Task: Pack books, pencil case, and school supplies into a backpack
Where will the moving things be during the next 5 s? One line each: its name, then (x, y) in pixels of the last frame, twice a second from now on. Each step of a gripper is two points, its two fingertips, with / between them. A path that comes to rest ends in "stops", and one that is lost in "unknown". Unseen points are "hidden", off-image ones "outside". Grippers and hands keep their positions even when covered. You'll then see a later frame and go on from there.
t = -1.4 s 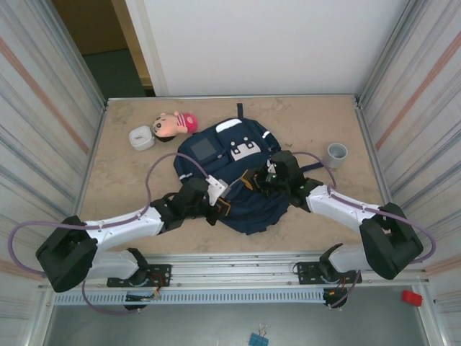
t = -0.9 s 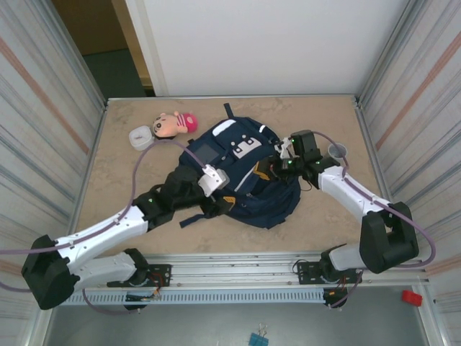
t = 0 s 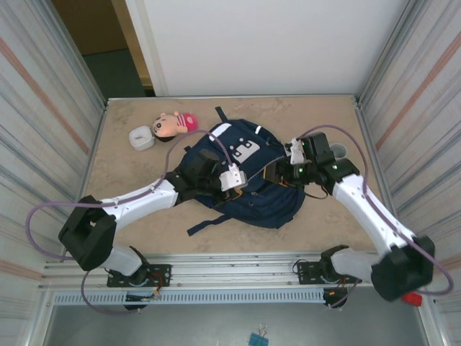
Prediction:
navy blue backpack: (243, 174) (243, 175) (243, 176) (241, 178) (240, 179) (237, 183) (228, 185) (228, 185) (222, 187) stops
robot's left gripper: (241, 190)/(241, 191) (239, 190)/(240, 191) (238, 189)/(238, 190) (229, 191)/(231, 196) (246, 186)/(252, 202) (246, 196)/(246, 197) (217, 192)/(222, 208) (254, 186)/(260, 204) (244, 198)/(244, 199) (240, 194)/(241, 195) (239, 191)/(239, 192)
robot's right gripper: (265, 176)/(275, 179) (255, 197)/(266, 195) (256, 195)/(257, 195) (268, 193)/(269, 193) (265, 195)/(265, 195) (283, 184)/(283, 185) (278, 180)/(278, 180) (273, 181)/(283, 183) (273, 190)/(282, 183) (257, 202)/(261, 194) (264, 188)/(264, 188)

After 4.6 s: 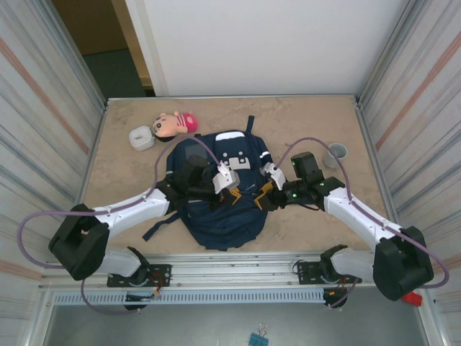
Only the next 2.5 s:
navy blue backpack: (221, 187) (221, 187) (222, 183) (225, 175) stops
robot's left gripper: (240, 194)/(241, 195) (239, 190)/(240, 191) (243, 187)/(243, 188) (203, 147)/(224, 165) (142, 169)/(169, 172) (133, 167)/(157, 167)
robot's right gripper: (256, 201)/(261, 193) (264, 187)/(265, 186) (263, 176)/(263, 176) (298, 137)/(321, 137) (304, 172)/(327, 173) (307, 161)/(330, 162)

